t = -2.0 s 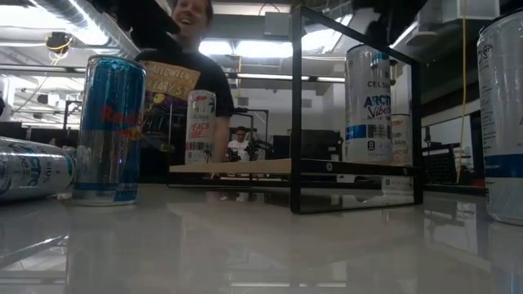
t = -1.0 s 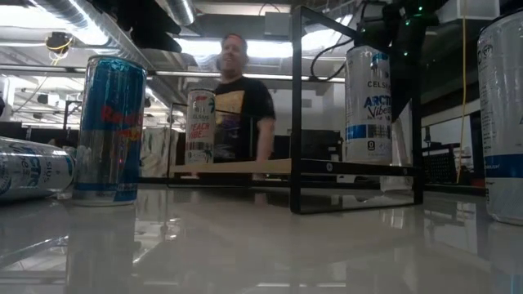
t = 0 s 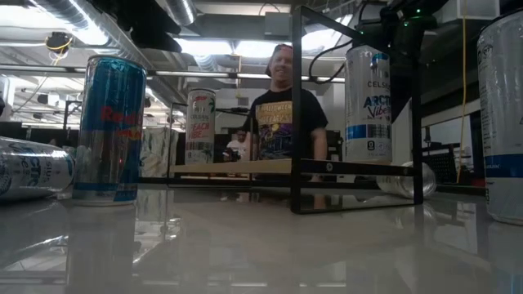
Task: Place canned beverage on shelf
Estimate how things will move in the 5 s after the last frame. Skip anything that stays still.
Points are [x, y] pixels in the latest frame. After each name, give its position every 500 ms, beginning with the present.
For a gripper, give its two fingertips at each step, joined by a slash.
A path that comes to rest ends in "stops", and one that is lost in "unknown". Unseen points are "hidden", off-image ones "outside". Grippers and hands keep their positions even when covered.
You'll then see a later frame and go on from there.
white Celsius Tropical Vibe can: [406, 180] [406, 180] [406, 180] [406, 180] [411, 180] [426, 180] [412, 173] [379, 161] [346, 149] [337, 140] [342, 144]
robot's right gripper: [391, 123]/[388, 127] [392, 123]/[395, 128] [408, 155]/[430, 162] [379, 157]/[407, 164] [385, 173]/[418, 180] [396, 190]/[431, 198] [399, 192]/[423, 197] [350, 163]/[366, 172] [323, 123]/[335, 130] [321, 110]/[331, 114] [331, 115]/[341, 119]

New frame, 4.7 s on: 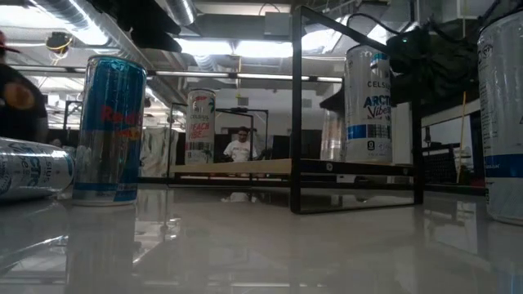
white Celsius Tropical Vibe can: [336, 137] [347, 148] [352, 152] stops
robot's right gripper: [325, 104]/[335, 109] [334, 121]/[344, 124] [336, 125]/[346, 128] [336, 126]/[347, 129] [334, 125]/[345, 130] [334, 125]/[343, 129] [334, 125]/[343, 129] [333, 121]/[341, 125] [333, 121]/[341, 125] [332, 111]/[340, 116] [339, 80]/[347, 87]

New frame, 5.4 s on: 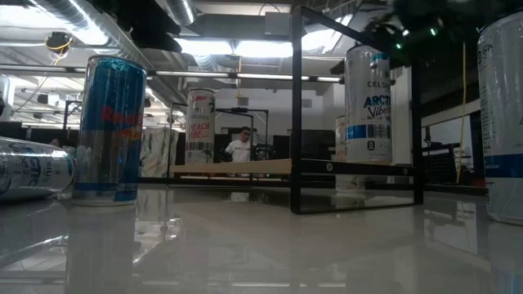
white Celsius Tropical Vibe can: [351, 154] [351, 154] [351, 154] [351, 154] [351, 154] [351, 154] [350, 154] [350, 154] [329, 122] [315, 77] [321, 73]
robot's right gripper: [334, 71]/[343, 81] [325, 70]/[335, 81] [328, 77]/[341, 92] [335, 89]/[350, 103] [333, 107]/[349, 115] [337, 117]/[354, 123] [342, 132]/[359, 137] [343, 132]/[356, 136] [328, 93]/[335, 100] [323, 47]/[316, 58] [332, 42]/[319, 55]

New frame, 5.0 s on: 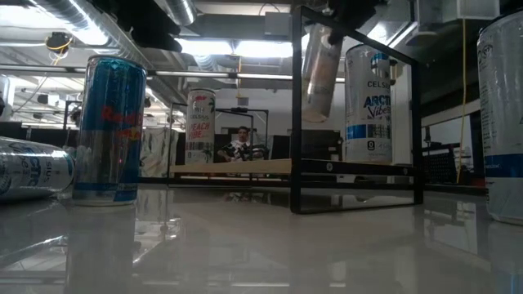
white Celsius Tropical Vibe can: [321, 73] [321, 99] [322, 107] [320, 115] stops
robot's left gripper: [184, 51]/[181, 35] [184, 51]/[181, 35] [184, 51]/[181, 35] [184, 51]/[181, 35] [184, 51]/[181, 35] [184, 51]/[181, 35] [184, 51]/[181, 35] [184, 51]/[181, 35] [203, 23]/outside [214, 21]/outside [170, 49]/[164, 6]
robot's right gripper: [332, 42]/[319, 55] [335, 71]/[317, 81] [334, 76]/[315, 85] [332, 89]/[312, 97] [334, 89]/[310, 98] [334, 89]/[310, 98] [336, 92]/[308, 101] [339, 80]/[311, 91] [366, 42]/[336, 63] [391, 26]/[360, 48] [407, 46]/[377, 64]

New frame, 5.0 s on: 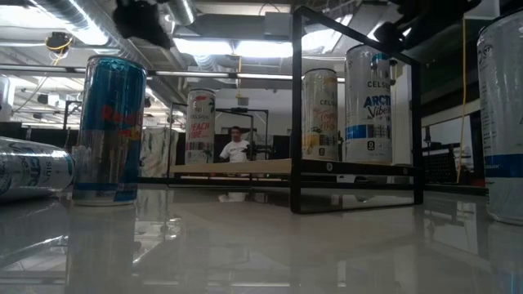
blue Red Bull can: [110, 131] [110, 131] [110, 131] [110, 131] [111, 130] [112, 130] [123, 123] [168, 89] [214, 55] [229, 76] [242, 98]
robot's left gripper: [170, 49]/[164, 6] [137, 64]/[122, 18] [143, 73]/[141, 36] [110, 89]/[129, 54] [112, 99]/[140, 66] [104, 118]/[136, 90] [110, 114]/[133, 94] [151, 82]/[162, 56] [215, 37]/[215, 13] [227, 64]/[226, 48] [236, 94]/[234, 81]

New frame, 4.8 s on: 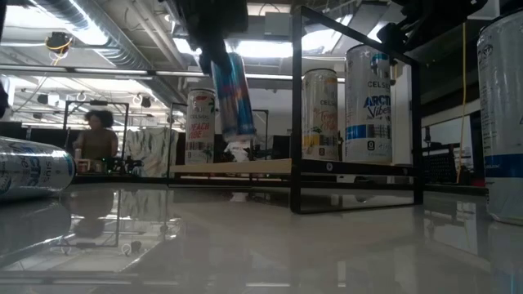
blue Red Bull can: [233, 96] [255, 101] [255, 111] [253, 118] [256, 118] [257, 118] [257, 118] [257, 118] [261, 123] stops
robot's left gripper: [231, 89]/[229, 75] [256, 93]/[253, 80] [260, 106]/[258, 95] [254, 107]/[251, 96] [256, 108]/[257, 96] [257, 108]/[257, 96] [256, 108]/[257, 96] [257, 108]/[257, 95] [256, 109]/[257, 94] [258, 101]/[258, 85] [250, 71]/[250, 54]

